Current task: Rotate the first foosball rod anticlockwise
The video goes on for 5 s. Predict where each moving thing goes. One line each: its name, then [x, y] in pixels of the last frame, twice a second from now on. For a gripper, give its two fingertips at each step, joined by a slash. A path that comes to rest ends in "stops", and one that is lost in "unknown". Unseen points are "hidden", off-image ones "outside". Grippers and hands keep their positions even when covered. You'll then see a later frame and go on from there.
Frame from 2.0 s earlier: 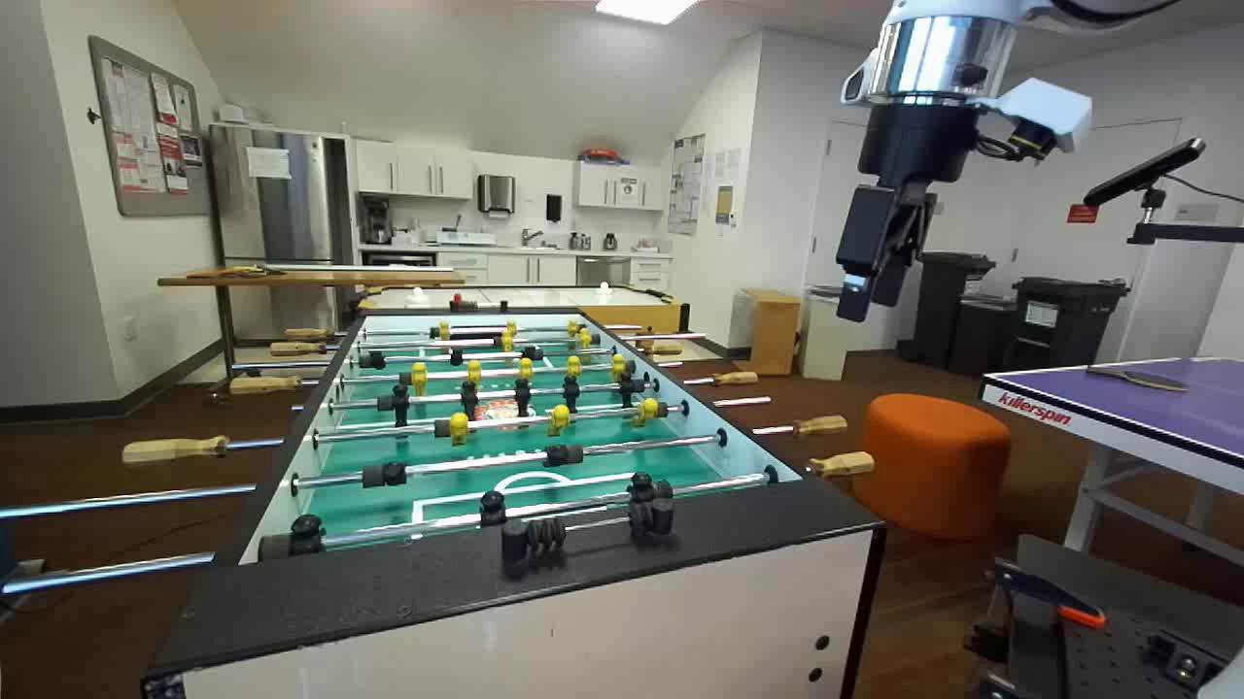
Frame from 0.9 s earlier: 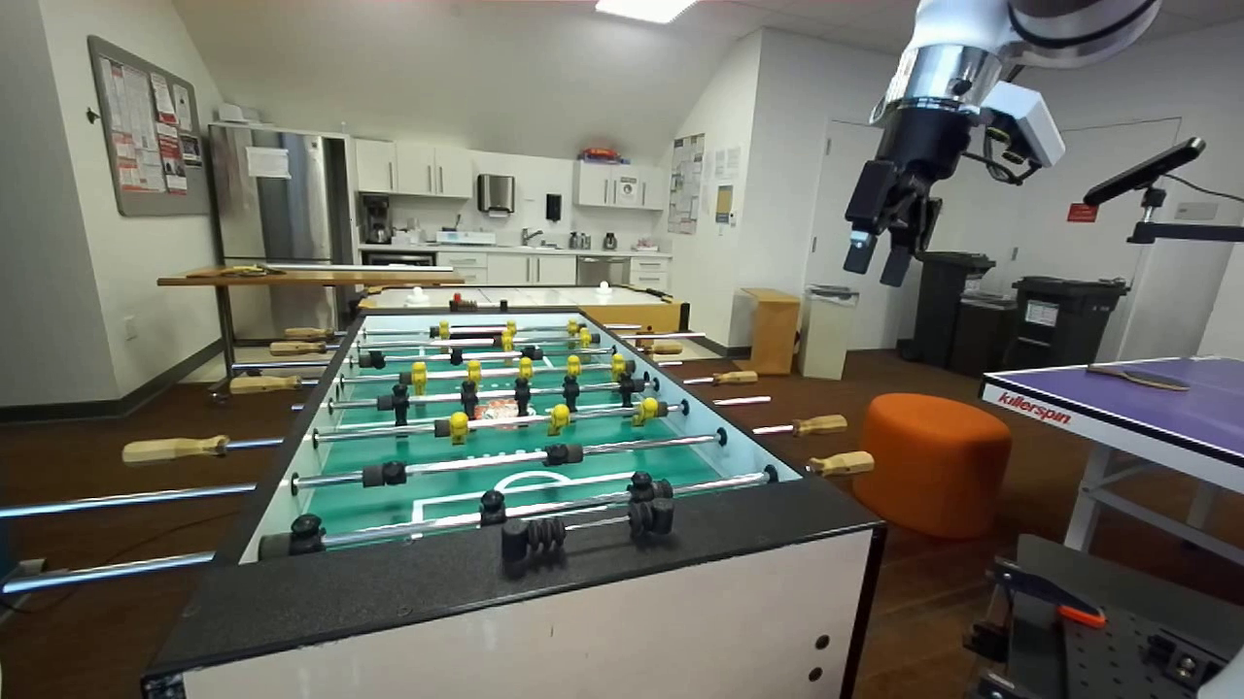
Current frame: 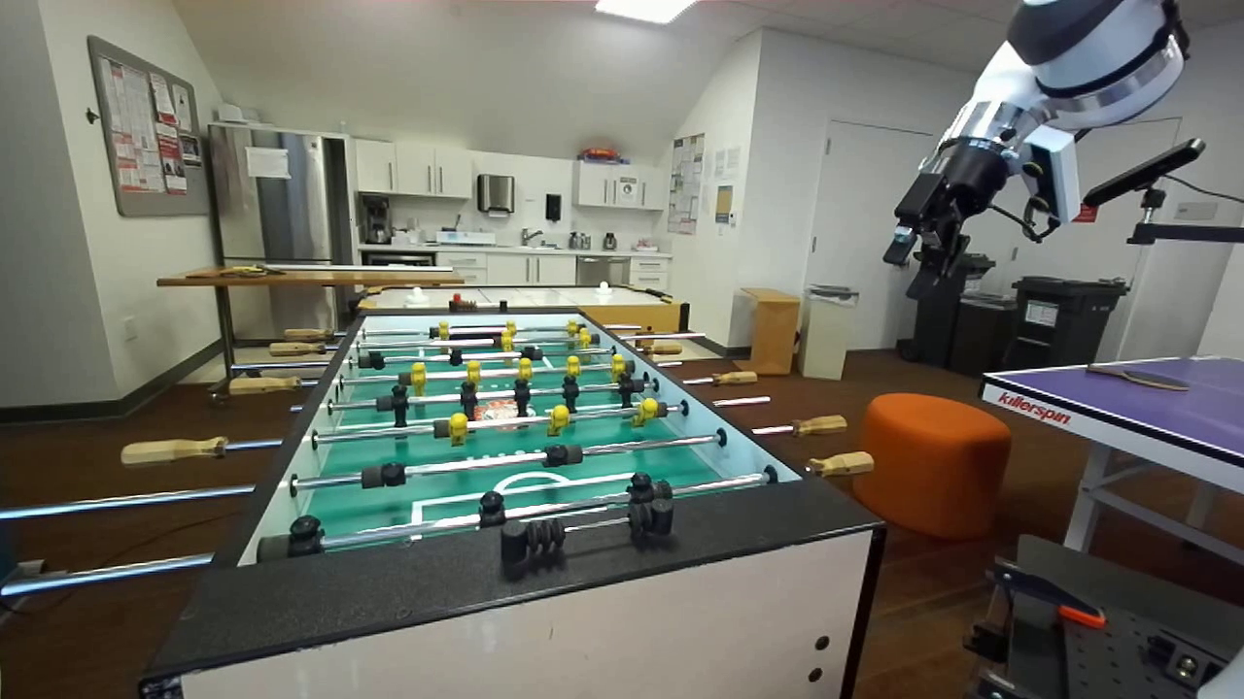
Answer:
gripper: [911, 297]/[892, 265] [933, 294]/[910, 250] [973, 312]/[945, 259] [965, 322]/[932, 271] [957, 330]/[915, 284] [963, 366]/[914, 327] [955, 360]/[903, 327] [938, 369]/[884, 355] [936, 389]/[884, 390] [933, 398]/[883, 400] [922, 416]/[882, 432]

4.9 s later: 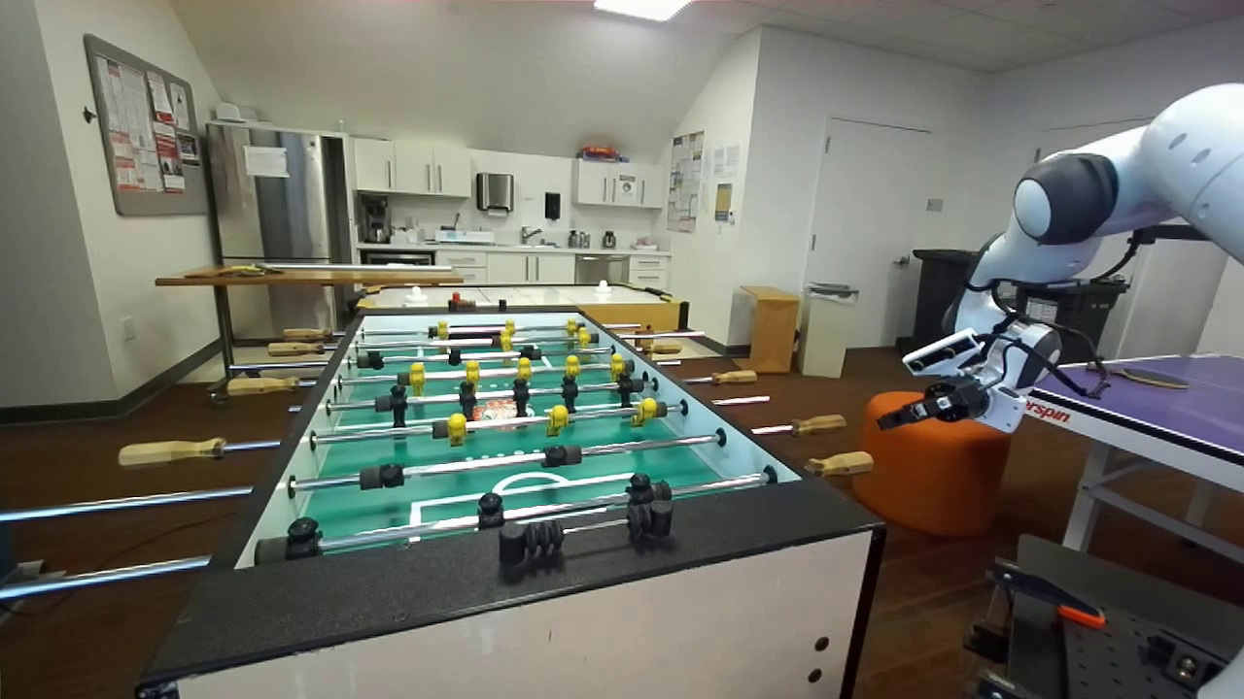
gripper: [925, 412]/[882, 424] [907, 419]/[876, 445] [890, 423]/[864, 451] [886, 422]/[861, 450] [886, 427]/[862, 455] [876, 448]/[856, 476] [865, 453]/[845, 482] [859, 456]/[843, 481] [854, 459]/[844, 474] stops

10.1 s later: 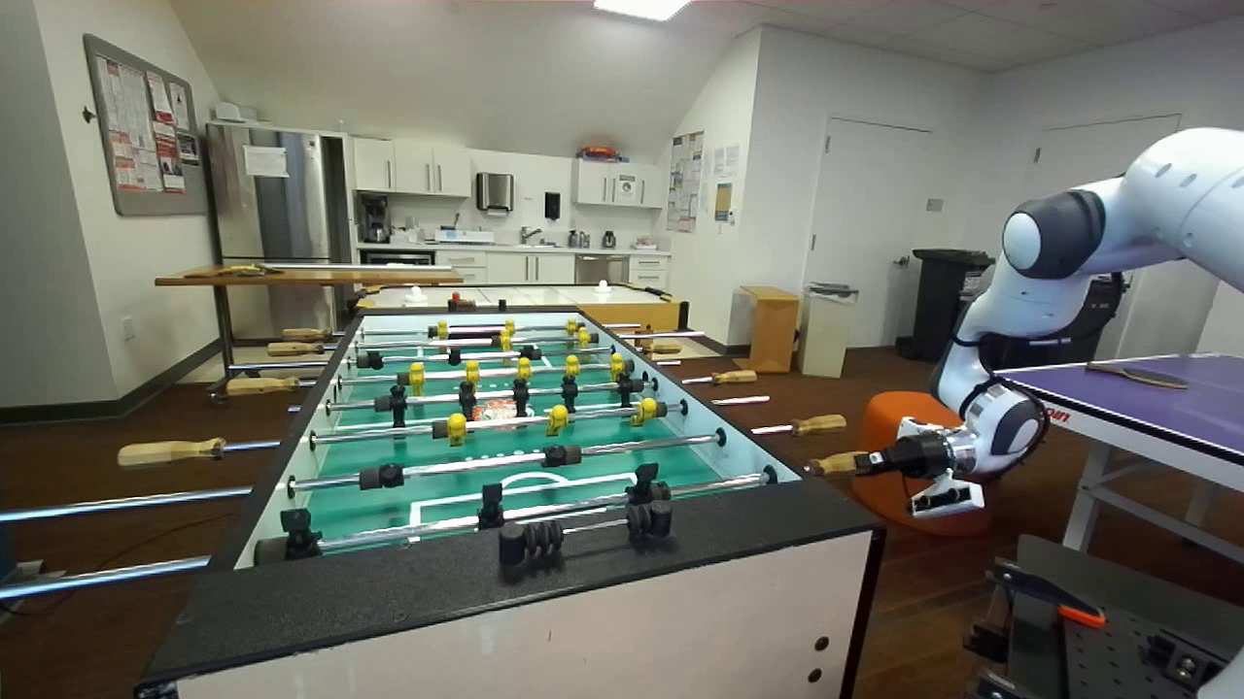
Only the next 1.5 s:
gripper: [844, 471]/[857, 466] [842, 468]/[860, 470] [843, 476]/[878, 472] [854, 471]/[888, 468]

